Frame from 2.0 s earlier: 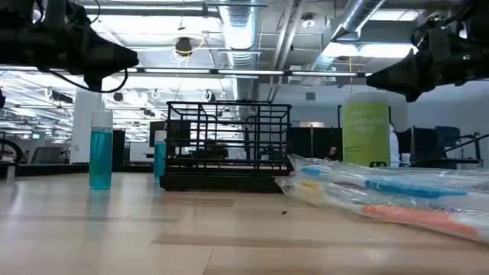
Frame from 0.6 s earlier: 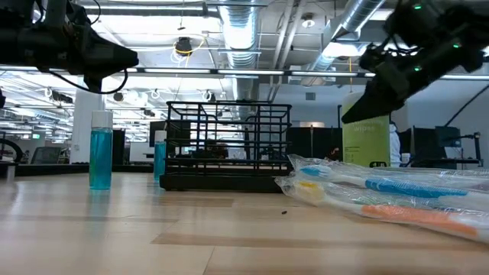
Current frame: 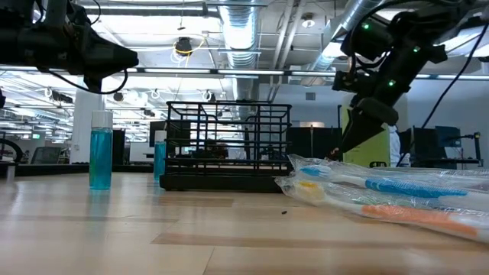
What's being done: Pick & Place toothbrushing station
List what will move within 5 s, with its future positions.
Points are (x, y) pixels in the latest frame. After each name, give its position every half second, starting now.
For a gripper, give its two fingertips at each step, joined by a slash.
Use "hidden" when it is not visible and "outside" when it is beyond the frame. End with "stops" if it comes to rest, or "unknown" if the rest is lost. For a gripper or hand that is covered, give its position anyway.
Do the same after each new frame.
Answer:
wrapped orange toothbrush: hidden hidden hidden hidden (327, 162) (325, 144) (308, 104) (301, 86) (299, 80) (294, 75) (292, 73)
robot's left gripper: (139, 62)/(138, 57) (141, 67)/(139, 62) (142, 67)/(141, 63) (142, 66)/(141, 62) (142, 66)/(141, 61) (142, 63)/(140, 58) (153, 54)/(152, 48) (193, 38)/(193, 33) (229, 53)/(232, 47) (255, 57)/(259, 47) (268, 67)/(273, 57)
robot's right gripper: (340, 150)/(339, 146) (345, 160)/(341, 153) (344, 173)/(339, 165) (344, 179)/(340, 174) (336, 167)/(335, 166) (332, 147)/(332, 147) (315, 102)/(314, 102) (310, 86)/(309, 86) (310, 84)/(309, 84) (306, 76)/(305, 76) (305, 76)/(305, 76)

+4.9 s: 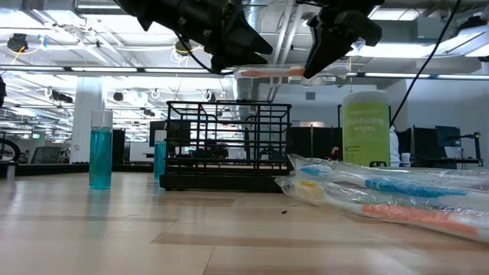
wrapped orange toothbrush: (292, 73) (291, 73) (290, 73) (290, 73) (285, 84) (259, 62) (220, 19) (211, 10) stops
robot's left gripper: (266, 63)/(270, 52) (279, 77)/(285, 68) (280, 79)/(284, 72) (280, 79)/(281, 78) (278, 82)/(279, 81) (262, 76)/(263, 75) (218, 20)/(218, 19) (215, 7)/(215, 5) stops
robot's right gripper: (305, 76)/(305, 76) (304, 76)/(304, 75) (303, 75)/(303, 75) (304, 75)/(303, 74) (307, 64)/(304, 62) (315, 25)/(313, 27) (282, 5)/(283, 11) outside/(247, 4) outside outside outside

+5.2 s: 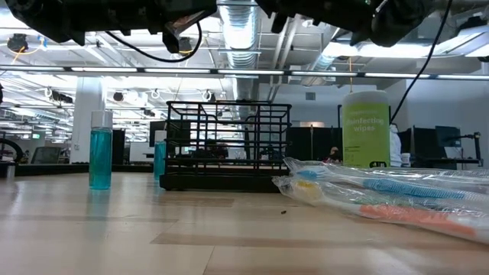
wrapped orange toothbrush: (208, 10) (209, 10) (217, 13) (246, 29) (274, 44) (279, 55) (277, 75) (273, 101) (273, 112) stops
robot's left gripper: (216, 6)/(216, 4) (216, 8)/(216, 3) (216, 16)/(215, 8) (210, 24)/(208, 14) (210, 24)/(208, 14) (210, 24)/(208, 14) (210, 24)/(208, 14) (210, 24)/(208, 14) (210, 25)/(208, 15) stops
robot's right gripper: outside outside outside (258, 5)/(257, 5) (275, 16)/(275, 17) (279, 29)/(278, 29) (272, 50)/(272, 51) (263, 75)/(263, 78) (263, 79)/(262, 82) (270, 87)/(269, 95) (279, 79)/(278, 88)

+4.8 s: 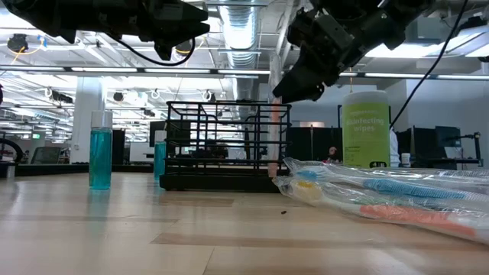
wrapped green toothbrush: hidden hidden hidden hidden hidden hidden hidden hidden (361, 155) (333, 115) (299, 69)
robot's right gripper: (274, 92)/(273, 100) (301, 95)/(299, 101) (338, 132)/(336, 134) (364, 155)/(361, 154) (372, 165)/(369, 163) (371, 167)/(368, 164) (372, 182)/(369, 179) (372, 181)/(372, 181) (364, 158)/(364, 158) (329, 115)/(329, 115) (299, 73)/(299, 73)

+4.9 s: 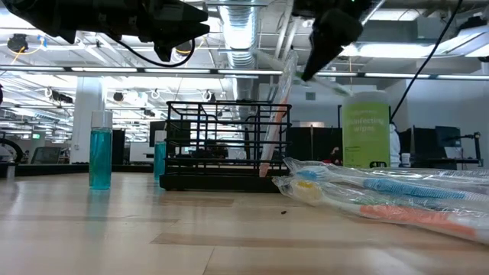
wrapped green toothbrush: (303, 75) (277, 31) (270, 21) (263, 10) (258, 3) (257, 2) hidden hidden hidden (219, 3) (219, 5)
robot's left gripper: (209, 28)/(208, 18) (210, 20)/(209, 10) (210, 4)/outside outside outside outside outside outside outside outside outside
robot's right gripper: (303, 78)/(303, 78) (277, 35)/(277, 36) (257, 3)/(257, 4) outside outside outside outside outside outside outside outside

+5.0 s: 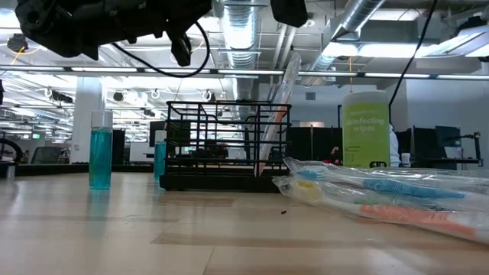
wrapped green toothbrush: (219, 5) (214, 4) (210, 3) (206, 2) (206, 2) hidden hidden hidden hidden hidden (283, 4)
robot's left gripper: outside (220, 2)/(220, 1) (217, 2)/(217, 1) outside outside outside outside outside stops

